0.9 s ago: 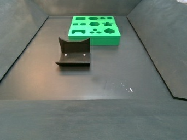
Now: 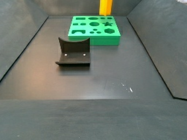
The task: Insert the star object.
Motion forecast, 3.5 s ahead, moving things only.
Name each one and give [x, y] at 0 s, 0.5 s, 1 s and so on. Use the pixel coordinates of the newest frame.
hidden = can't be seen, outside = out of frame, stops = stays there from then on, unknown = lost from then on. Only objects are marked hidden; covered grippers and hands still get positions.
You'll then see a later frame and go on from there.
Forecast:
yellow star peg: [106, 7] [109, 11] [109, 12] [109, 12] [109, 12] [109, 13] [110, 14] [110, 14]

